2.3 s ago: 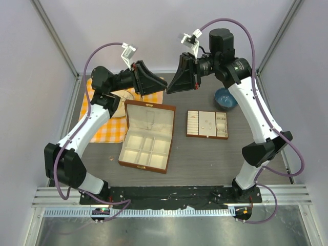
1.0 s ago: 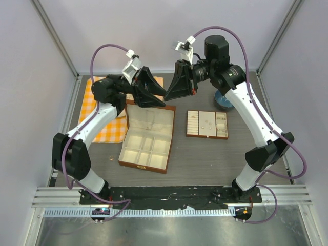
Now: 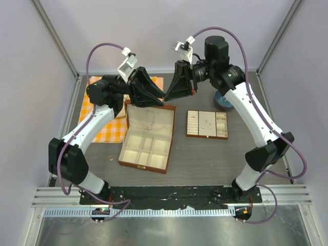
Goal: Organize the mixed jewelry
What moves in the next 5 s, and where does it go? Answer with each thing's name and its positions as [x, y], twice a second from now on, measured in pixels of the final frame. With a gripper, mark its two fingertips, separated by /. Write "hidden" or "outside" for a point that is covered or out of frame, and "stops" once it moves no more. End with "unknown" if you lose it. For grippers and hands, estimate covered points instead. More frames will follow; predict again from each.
small gold ring: [163, 99] [163, 99] [165, 99] [167, 97] [169, 95] [170, 93] [170, 95] [171, 96] [170, 97] [180, 102] hidden
robot's left gripper: [167, 97]/[164, 103] [166, 99]/[165, 102] [165, 101]/[165, 101] [165, 101]/[165, 101] [167, 97]/[167, 97] [170, 94]/[170, 94] [171, 98]/[171, 98] [171, 98]/[171, 98] [171, 99]/[171, 99] [164, 90]/[165, 97] [126, 84]/[131, 90]
robot's right gripper: [164, 99]/[164, 99] [165, 100]/[165, 100] [166, 98]/[166, 98] [170, 93]/[168, 91] [177, 84]/[177, 80] [175, 90]/[177, 86] [172, 94]/[174, 90] [171, 96]/[172, 94] [171, 96]/[171, 96] [178, 96]/[178, 96] [195, 117]/[195, 117]

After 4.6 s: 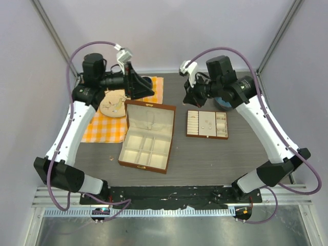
robot's left gripper: [152, 86]/[154, 92] [121, 85]/[126, 90] [116, 89]/[121, 93] [117, 91]/[122, 95] [118, 90]/[122, 94] [118, 91]/[123, 95] [118, 91]/[123, 95] [118, 91]/[123, 95] [118, 91]/[123, 95] [119, 94]/[123, 98] [118, 100]/[123, 104]
robot's right gripper: [185, 101]/[185, 101] [196, 116]/[196, 116] [195, 112]/[195, 112] [196, 112]/[196, 112] [194, 114]/[194, 114] [193, 117]/[193, 117] [193, 118]/[193, 118] [193, 121]/[193, 121] stops

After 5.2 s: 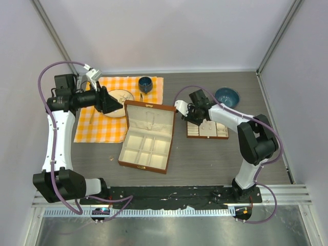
robot's left gripper: [118, 101]/[123, 105] [109, 111]/[115, 118] [107, 143]/[112, 149] [107, 149]/[112, 156] [108, 149]/[112, 155] [108, 150]/[112, 157] [109, 153]/[113, 159] stops
robot's right gripper: [193, 123]/[194, 119] [195, 115]/[197, 111] [199, 120]/[202, 115] [199, 121]/[202, 116] [199, 122]/[202, 117] [200, 124]/[202, 119] [200, 124]/[203, 120] [200, 126]/[203, 121] stops

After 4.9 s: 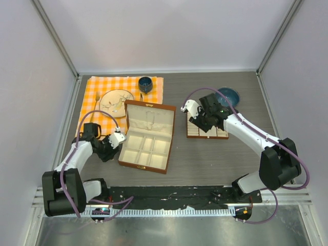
small gold ring: hidden [111, 154] [110, 124] [134, 105] [148, 101] [148, 100] [147, 99] [146, 99] [145, 99] [149, 104] [155, 114]
robot's left gripper: [109, 151]/[113, 158] [112, 156]/[112, 156] [107, 124]/[107, 124] [137, 104]/[137, 104] [148, 100]/[148, 100] [146, 98]/[146, 98] [146, 97]/[146, 97] [145, 97]/[145, 97] [145, 97]/[145, 97] [142, 93]/[150, 100] [146, 97]/[149, 109]
robot's right gripper: [200, 128]/[203, 123] [200, 129]/[203, 124] [193, 103]/[198, 97] [169, 95]/[173, 87] [158, 102]/[161, 95] [151, 102]/[154, 96] [146, 103]/[149, 98] [145, 101]/[146, 100] [146, 100]/[146, 100] [150, 103]/[150, 103] [158, 114]/[158, 114]

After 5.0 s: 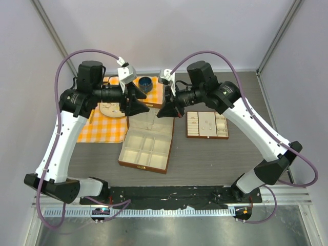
small gold ring: [156, 115] [155, 121] [155, 120] [155, 120] [156, 120] [156, 119] [156, 118] [157, 118] [158, 114] [161, 109] [163, 103]
robot's left gripper: [147, 98]/[150, 109] [156, 107]/[157, 117] [158, 111]/[159, 119] [156, 113]/[156, 118] [156, 113]/[157, 118] [157, 115]/[157, 119] [158, 113]/[158, 117] [158, 114]/[158, 114] [159, 115]/[159, 115] [160, 114]/[160, 114] [163, 98]/[163, 99]
robot's right gripper: [158, 115]/[158, 115] [156, 120]/[156, 120] [155, 119]/[155, 119] [157, 120]/[157, 120] [157, 120]/[157, 120] [158, 120]/[158, 120] [157, 118]/[157, 118] [158, 118]/[158, 118] [159, 118]/[159, 118] [162, 114]/[164, 109] [170, 109]/[173, 102]

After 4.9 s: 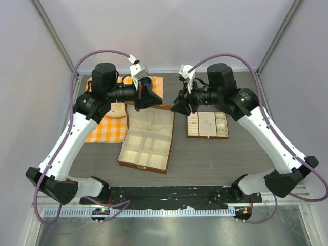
small gold ring: [163, 104] [168, 97] [169, 96] [168, 96] [167, 97] [167, 99] [168, 101] [169, 104] [169, 108] [169, 111] [169, 111]
robot's left gripper: [162, 101]/[163, 101] [166, 93]/[166, 93] [167, 92]/[167, 92] [166, 93]/[166, 93] [166, 94]/[166, 94] [166, 94]/[166, 94] [162, 93]/[164, 97] [168, 101]/[170, 107] [167, 103]/[169, 109] [168, 105]/[169, 110] [170, 109]/[171, 112]
robot's right gripper: [171, 109]/[174, 103] [167, 108]/[169, 100] [167, 103]/[169, 97] [168, 102]/[169, 98] [167, 99]/[168, 98] [168, 99]/[168, 99] [172, 99]/[172, 99] [170, 104]/[170, 104] [170, 110]/[170, 110] stops

